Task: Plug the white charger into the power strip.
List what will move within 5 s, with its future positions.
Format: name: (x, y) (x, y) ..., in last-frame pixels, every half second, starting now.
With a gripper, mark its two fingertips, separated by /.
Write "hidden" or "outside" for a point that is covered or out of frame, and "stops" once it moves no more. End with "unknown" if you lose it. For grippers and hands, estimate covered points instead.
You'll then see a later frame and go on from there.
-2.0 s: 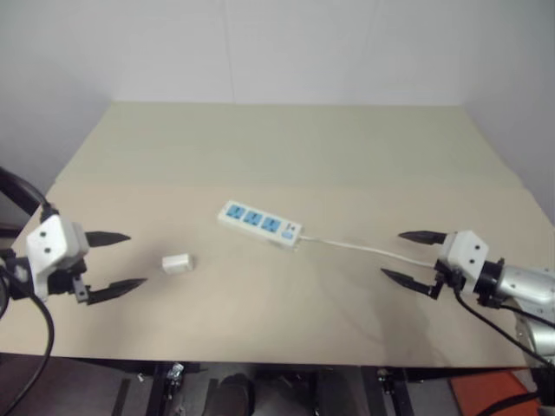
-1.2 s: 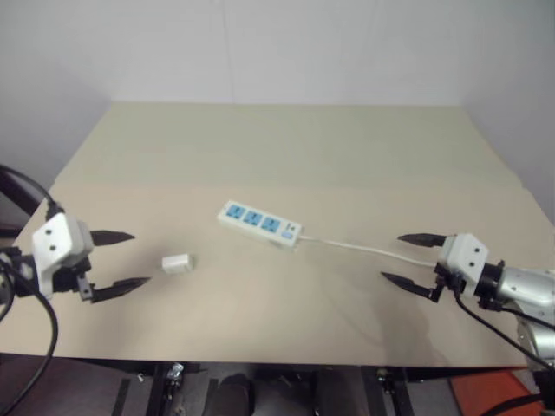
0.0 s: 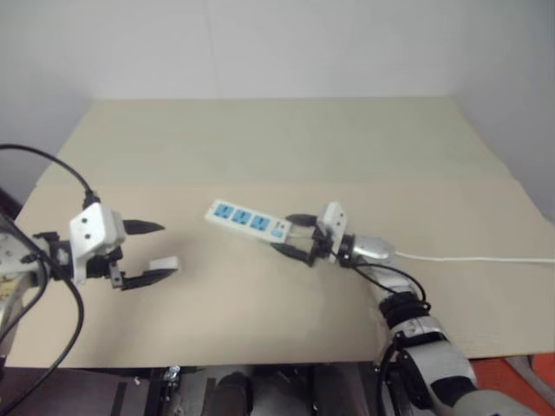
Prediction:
white power strip with blue sockets: (248, 222) (245, 223) (244, 224) (240, 225) (268, 238) (283, 269) (269, 283) stops
white charger: (165, 266) (160, 269) (160, 269) (158, 270) (163, 267) (162, 268) (161, 269) (161, 269) (161, 269) (164, 264) (190, 238)
left gripper: (166, 228)/(178, 270) (166, 231)/(179, 272) (166, 234)/(179, 275) (166, 236)/(179, 276) (165, 233)/(178, 274) (164, 217)/(179, 256) (167, 234)/(175, 272) (168, 243)/(170, 281) (169, 248)/(172, 280) (170, 256)/(172, 272) (197, 230)/(200, 246)
right gripper: (284, 218)/(270, 244) (278, 218)/(264, 246) (276, 221)/(260, 248) (270, 222)/(258, 246) (303, 231)/(291, 260) (316, 256)/(310, 288) (302, 266)/(299, 301) stops

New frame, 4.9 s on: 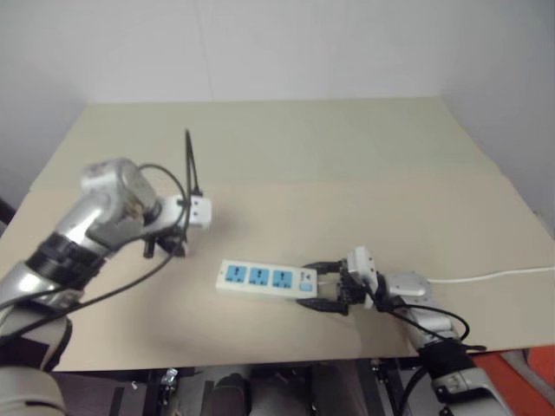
white charger: (176, 245) (246, 207) (272, 238) (282, 265) (282, 272) (280, 276) (279, 280) (278, 281) (277, 282) (279, 282) (283, 282)
left gripper: (181, 239)/(185, 256) (258, 192)/(261, 208) (284, 222)/(286, 236) (294, 251)/(295, 265) (294, 259)/(294, 272) (293, 263)/(292, 277) (291, 268)/(290, 283) (284, 269)/(283, 290) (274, 268)/(272, 299) (252, 265)/(249, 303) (214, 260)/(214, 299)
right gripper: (300, 267)/(295, 301) (301, 266)/(297, 301) (300, 266)/(297, 301) (299, 266)/(296, 301) (298, 266)/(295, 301) (298, 267)/(294, 302) (297, 269)/(293, 303) (296, 270)/(292, 304) (295, 271)/(291, 305) (300, 269)/(298, 307) (335, 269)/(333, 309)

